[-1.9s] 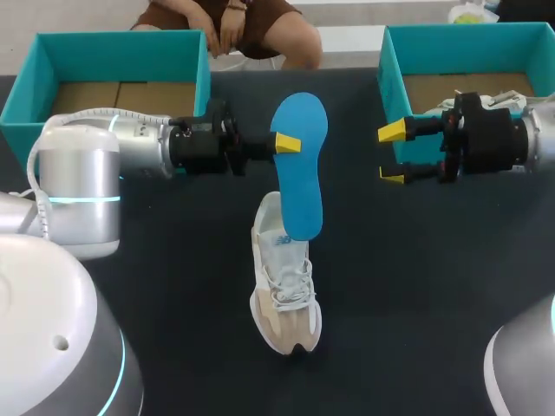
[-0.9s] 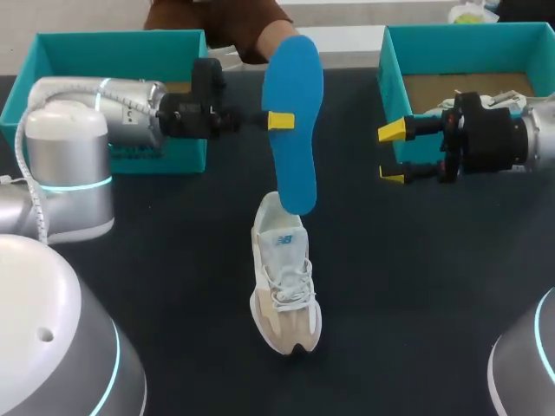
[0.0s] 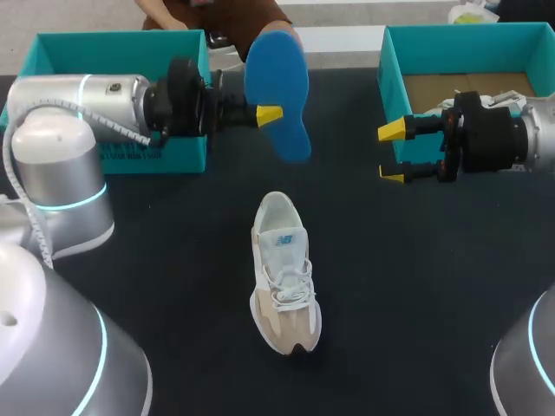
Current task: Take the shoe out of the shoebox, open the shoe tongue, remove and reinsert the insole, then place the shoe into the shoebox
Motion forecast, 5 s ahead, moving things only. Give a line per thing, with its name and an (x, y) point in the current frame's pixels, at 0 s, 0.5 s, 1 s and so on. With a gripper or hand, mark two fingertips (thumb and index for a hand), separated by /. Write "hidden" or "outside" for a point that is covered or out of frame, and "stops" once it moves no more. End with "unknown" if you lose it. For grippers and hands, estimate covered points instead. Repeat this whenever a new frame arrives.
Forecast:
black and blue insole: (278, 93) (280, 114) (282, 118) (283, 129) (284, 135) (294, 145) (314, 146) (328, 146) (332, 144) (333, 138) (332, 129)
robot's left gripper: (282, 110)/(281, 113) (283, 124)/(283, 128) (283, 122)/(283, 125) (284, 127)/(285, 130) (284, 132)/(285, 135) (295, 142)/(295, 144) (314, 144)/(313, 146) (332, 143)/(331, 144) (334, 142)/(333, 144) (331, 134)/(330, 144) (291, 116)/(288, 157)
robot's right gripper: (378, 141)/(379, 173) (378, 141)/(379, 173) (378, 141)/(379, 173) (378, 141)/(379, 173) (378, 141)/(380, 173) (349, 145)/(350, 176) (332, 148)/(334, 172) (329, 156)/(329, 168) (328, 160)/(329, 164) stops

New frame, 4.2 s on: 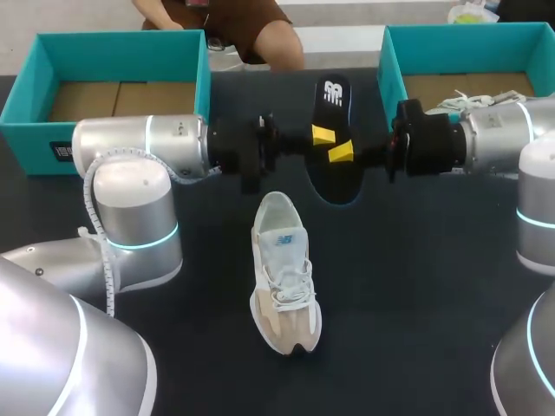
black and blue insole: (334, 144) (333, 135) (331, 125) (330, 114) (330, 110) (324, 114) (314, 121) (293, 132) (287, 139) (287, 139) (284, 145)
robot's left gripper: (334, 141)/(334, 143) (318, 126)/(316, 148) (273, 117)/(271, 163) (242, 144)/(239, 193) (237, 146)/(233, 195) (235, 169)/(228, 216) (227, 203)/(219, 248) (226, 215)/(216, 260) stops
robot's right gripper: (329, 162)/(329, 163) (329, 160)/(329, 161) (330, 155)/(330, 156) (325, 144)/(325, 144) (326, 142)/(326, 142) (324, 142)/(324, 142) (312, 158)/(311, 157) (290, 169)/(289, 168) (283, 175)/(282, 174) stops

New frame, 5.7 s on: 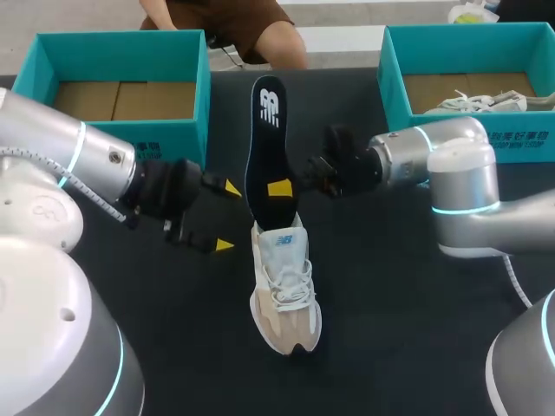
black and blue insole: (271, 161) (268, 161) (268, 169) (271, 185) (273, 201) (275, 205) (277, 206) (280, 207) (279, 223) (283, 220) (284, 225)
hand on the right: outside outside outside outside (229, 35)/(227, 42) (230, 34)/(228, 41) (231, 31)/(228, 38) (233, 28)/(229, 35) (233, 21)/(227, 29) outside outside
robot's right gripper: (268, 193)/(267, 192) (268, 192)/(267, 191) (266, 193)/(265, 192) (271, 206)/(271, 205) (268, 235)/(268, 234) (270, 237)/(270, 236) (270, 228)/(270, 224) (274, 217)/(273, 216) (271, 240)/(270, 240) (272, 224)/(271, 222) (275, 226)/(275, 226)

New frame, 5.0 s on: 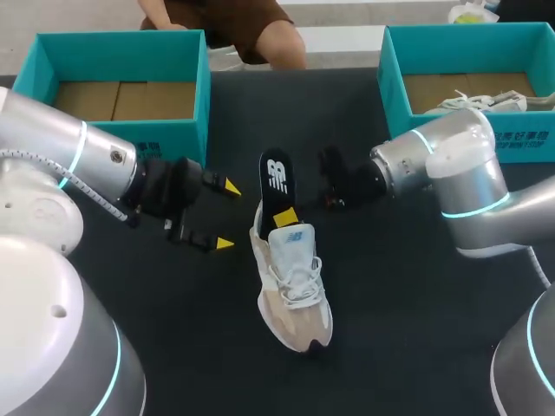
black and blue insole: (284, 224) (283, 238) (284, 238) (285, 240) (285, 253) (288, 253) stops
hand on the left: (188, 30)/(182, 39) (188, 30)/(182, 39) (188, 30)/(182, 39) (188, 30)/(182, 39) (186, 30)/(181, 39) (195, 29)/(190, 38) (239, 21)/(236, 30) (250, 18)/(248, 29) (229, 22)/(227, 36) (221, 38)/(224, 50) (217, 48)/(222, 58)
hand on the right: outside outside outside outside (265, 55)/(285, 60) (264, 54)/(285, 60) (260, 55)/(283, 62) (246, 53)/(263, 62) (229, 45)/(232, 52) (257, 41)/(271, 50) (274, 39)/(295, 50)
robot's right gripper: (275, 226)/(275, 226) (275, 241)/(275, 241) (272, 228)/(272, 228) (276, 223)/(276, 223) (274, 241)/(274, 241) (275, 230)/(274, 231) (276, 229)/(276, 230) (275, 240)/(275, 241) (271, 230)/(272, 232) (275, 222)/(276, 223) (277, 223)/(277, 223)

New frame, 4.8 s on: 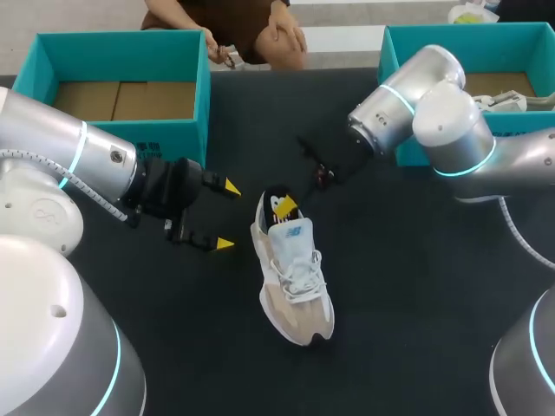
black and blue insole: (290, 255) (291, 259) (291, 262) stops
robot's left gripper: (236, 201)/(231, 246) (236, 201)/(231, 246) (236, 201)/(231, 246) (236, 201)/(231, 246) (236, 201)/(231, 246) (236, 201)/(231, 246) (236, 201)/(231, 246) (236, 201)/(231, 246) (220, 175)/(207, 220) (180, 139)/(173, 187) (176, 135)/(170, 183)
robot's right gripper: (277, 219)/(277, 220) (276, 234)/(276, 234) (275, 233)/(275, 234) (271, 228)/(272, 229) (270, 223)/(272, 223) (268, 208)/(270, 205) (278, 191)/(281, 188) (302, 197)/(302, 197) (302, 196)/(302, 196) (305, 203)/(305, 203) (285, 206)/(285, 206)

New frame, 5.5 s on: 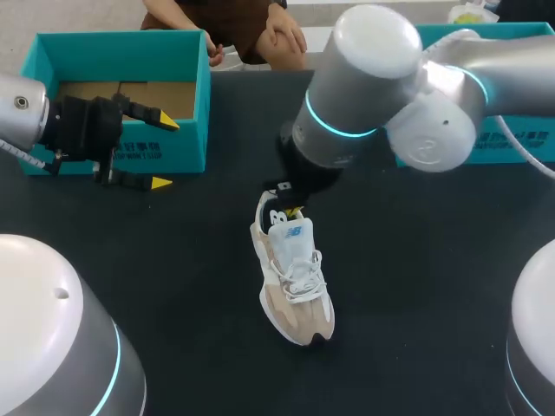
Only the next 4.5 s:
hand on the left: (214, 50)/(221, 55) (214, 50)/(220, 55) (216, 49)/(223, 53) (219, 48)/(230, 49) (216, 44)/(228, 44) (215, 44)/(225, 45) (214, 45)/(223, 48) (213, 46)/(220, 49) (211, 42)/(216, 48) (213, 42)/(216, 53)
hand on the right: (273, 42)/(295, 51) (273, 42)/(295, 51) (273, 42)/(295, 51) (273, 42)/(295, 51) (273, 42)/(295, 51) outside outside outside outside (220, 42)/(215, 58)
robot's right gripper: (289, 216)/(289, 216) (281, 231)/(281, 231) (279, 244)/(279, 244) (279, 214)/(279, 214) (275, 232)/(275, 232) (283, 230)/(283, 230) (285, 241)/(285, 241) (285, 245)/(297, 241) (270, 256)/(311, 243) (265, 250)/(306, 236)

